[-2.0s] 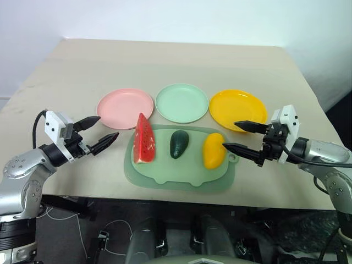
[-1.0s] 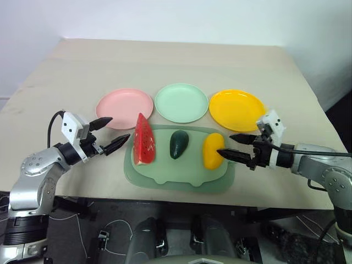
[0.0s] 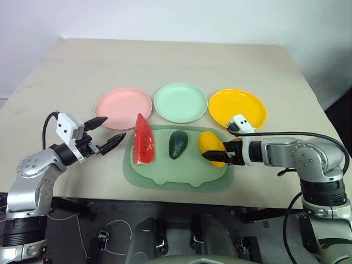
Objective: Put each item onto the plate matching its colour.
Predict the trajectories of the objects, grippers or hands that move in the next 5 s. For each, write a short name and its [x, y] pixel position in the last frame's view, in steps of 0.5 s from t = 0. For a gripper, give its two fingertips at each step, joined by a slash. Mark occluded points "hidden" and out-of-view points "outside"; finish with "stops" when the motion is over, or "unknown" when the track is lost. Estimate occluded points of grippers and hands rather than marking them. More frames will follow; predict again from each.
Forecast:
yellow mango: [212, 149] [224, 126] [233, 106] [232, 104] [232, 102] [232, 101] [232, 101] [232, 101] [231, 101] [229, 102] [227, 102]
dark green avocado: [179, 144] [178, 144] [177, 144] [176, 144] [175, 144] [174, 144] [173, 144] [170, 145] [170, 135] [168, 120] [167, 104]
red watermelon slice: [144, 141] [142, 141] [141, 142] [140, 142] [139, 142] [139, 142] [138, 142] [137, 142] stops
left gripper: [108, 118]/[126, 133] [105, 117]/[124, 133] [102, 117]/[121, 132] [102, 118]/[121, 133] [102, 119]/[121, 134] [105, 121]/[123, 137] [117, 132]/[130, 154] [116, 133]/[128, 156] [117, 131]/[131, 153] [120, 129]/[134, 151] [122, 128]/[136, 148]
right gripper: [216, 146]/[202, 155] [227, 122]/[213, 132] [235, 102]/[221, 113] [223, 109]/[209, 120] [211, 115]/[196, 126] [198, 123]/[183, 134] [186, 130]/[170, 139] [176, 135]/[162, 144] [172, 127]/[159, 135] [169, 110]/[159, 118] [167, 92]/[159, 101]

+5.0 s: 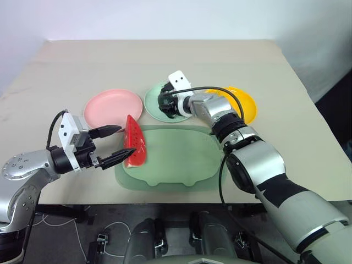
yellow mango: [227, 102] [227, 102] [227, 102] [232, 102] [237, 104] stops
dark green avocado: [167, 104] [169, 107] [169, 104] [178, 108] [185, 113] stops
red watermelon slice: [135, 143] [135, 143] [135, 143] [139, 142] [144, 141] [144, 140] [144, 136] [136, 124] [116, 86] [126, 97] [133, 104]
left gripper: [122, 128]/[136, 148] [123, 128]/[137, 148] [115, 127]/[132, 146] [110, 121]/[130, 136] [127, 124]/[149, 136] [137, 130]/[156, 140] [136, 137]/[154, 145] [128, 127]/[146, 133] [108, 94]/[127, 96] [116, 101]/[134, 104] [114, 100]/[134, 106]
right gripper: [167, 92]/[159, 101] [167, 89]/[160, 102] [196, 81]/[180, 95] [195, 105]/[183, 123] [194, 110]/[182, 129] [197, 113]/[187, 133] [199, 118]/[189, 139] [200, 117]/[190, 139] [200, 118]/[189, 140] stops

